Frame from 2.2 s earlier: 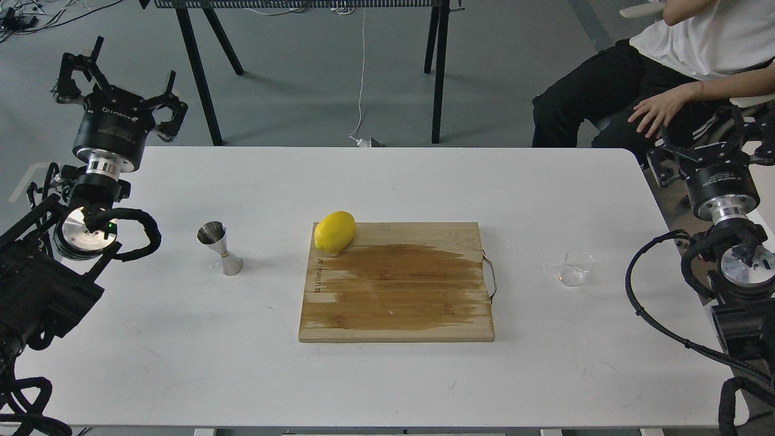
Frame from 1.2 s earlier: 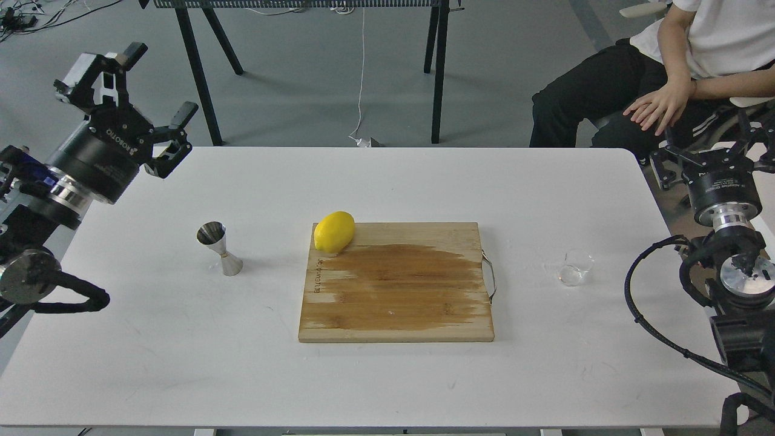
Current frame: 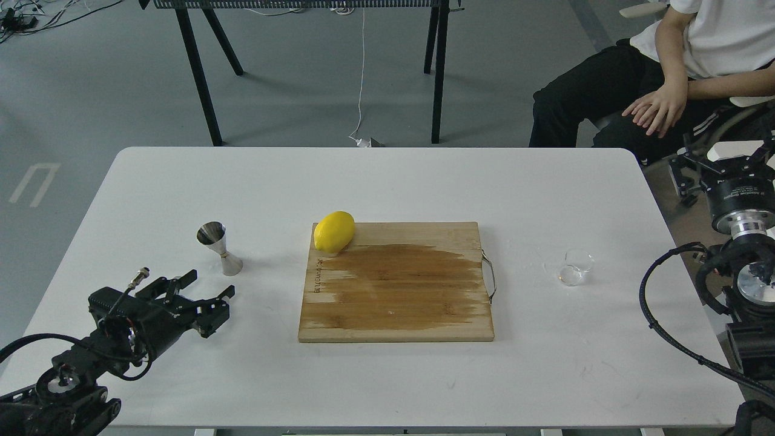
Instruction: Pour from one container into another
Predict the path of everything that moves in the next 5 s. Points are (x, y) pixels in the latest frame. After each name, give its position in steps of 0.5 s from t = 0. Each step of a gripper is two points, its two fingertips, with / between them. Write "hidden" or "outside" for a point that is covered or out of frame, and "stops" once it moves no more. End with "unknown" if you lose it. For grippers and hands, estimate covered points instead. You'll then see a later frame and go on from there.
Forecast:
steel jigger: (220, 248) (219, 247) (218, 238) (246, 220) (329, 185) (389, 185) (411, 240) (409, 248) stops
robot's left gripper: (236, 289)/(203, 274) (232, 254)/(209, 248) (225, 252)/(221, 250) (242, 215)/(238, 213) (300, 136)/(296, 133) (426, 217)/(423, 213) (417, 250)/(414, 245) (414, 258)/(406, 249) (417, 262)/(402, 244) (414, 270)/(389, 240) (349, 268)/(322, 237)
robot's right gripper: (762, 121)/(692, 134) (769, 119)/(698, 133) (769, 120)/(698, 134) (772, 125)/(701, 138) outside/(718, 148) outside/(735, 152) outside/(741, 152) outside/(744, 151) outside/(745, 151) outside/(745, 152) outside/(772, 158)

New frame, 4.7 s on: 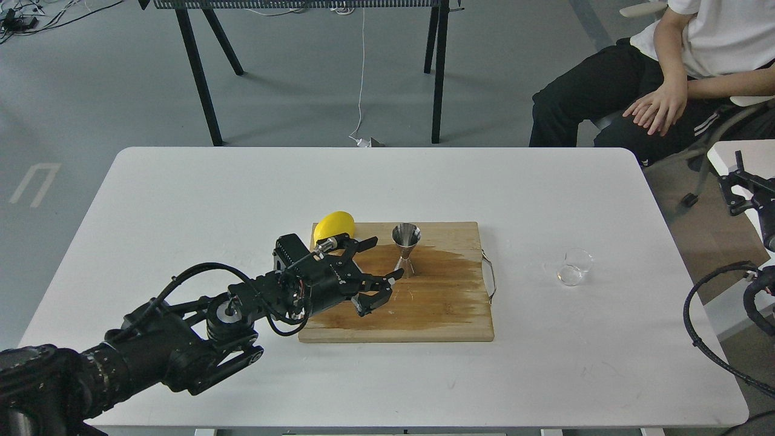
small clear glass cup: (575, 269) (575, 269) (575, 269) (575, 269) (575, 269) (578, 267) (579, 264) (572, 262) (563, 246) (538, 213) (482, 194)
robot's left gripper: (400, 276)/(376, 245) (335, 232)/(303, 212) (247, 99)/(259, 139) (169, 86)/(220, 122) (162, 86)/(215, 120) (162, 79)/(215, 113) (159, 71)/(213, 106) (158, 64)/(213, 100) (155, 62)/(210, 99) (149, 63)/(204, 99) (144, 62)/(200, 99)
robot's right gripper: outside/(745, 152) outside/(763, 173) (771, 233)/(702, 242) (658, 267)/(602, 274) (636, 279)/(585, 289) (614, 271)/(571, 277) (594, 265)/(563, 269) (579, 259)/(558, 263) (567, 254)/(551, 257) (542, 206)/(527, 213) (479, 181)/(467, 194)

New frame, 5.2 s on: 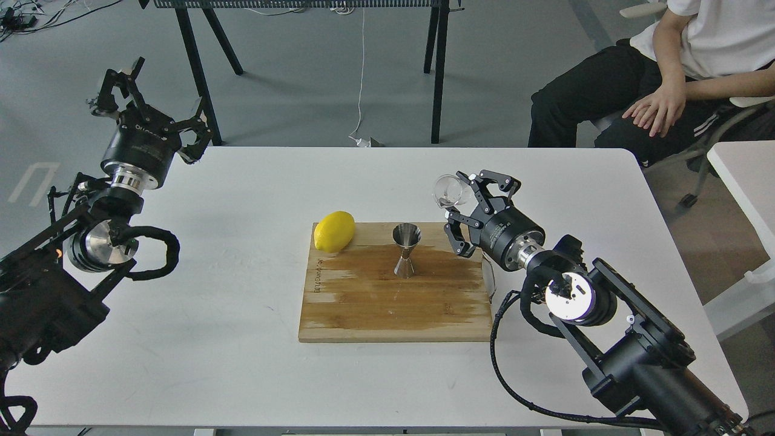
small clear glass cup: (452, 193) (423, 205) (414, 208) (412, 212) (411, 213) (406, 209) (403, 206) (418, 197) (427, 201) (476, 213) (537, 234)
robot's right gripper: (456, 178)/(446, 193) (427, 184)/(423, 200) (419, 187)/(418, 201) (418, 191)/(419, 205) (418, 192)/(421, 205) (406, 187)/(410, 200) (403, 186)/(409, 196) (415, 179)/(423, 187) (418, 178)/(424, 187) (486, 191)/(480, 205) (547, 226)/(533, 237)

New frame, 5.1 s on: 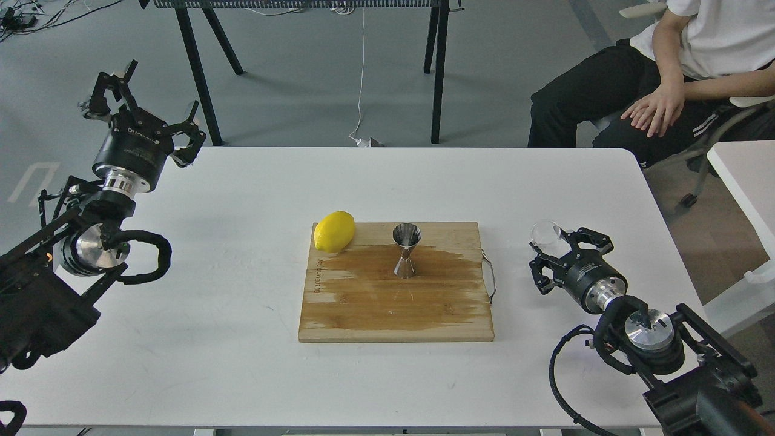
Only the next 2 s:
small clear glass cup: (547, 239) (550, 249) (551, 255) stops
robot's right gripper: (553, 233)/(539, 242) (558, 243)/(536, 252) (573, 247)/(531, 265) (569, 221)/(525, 240) (622, 104)/(566, 128)

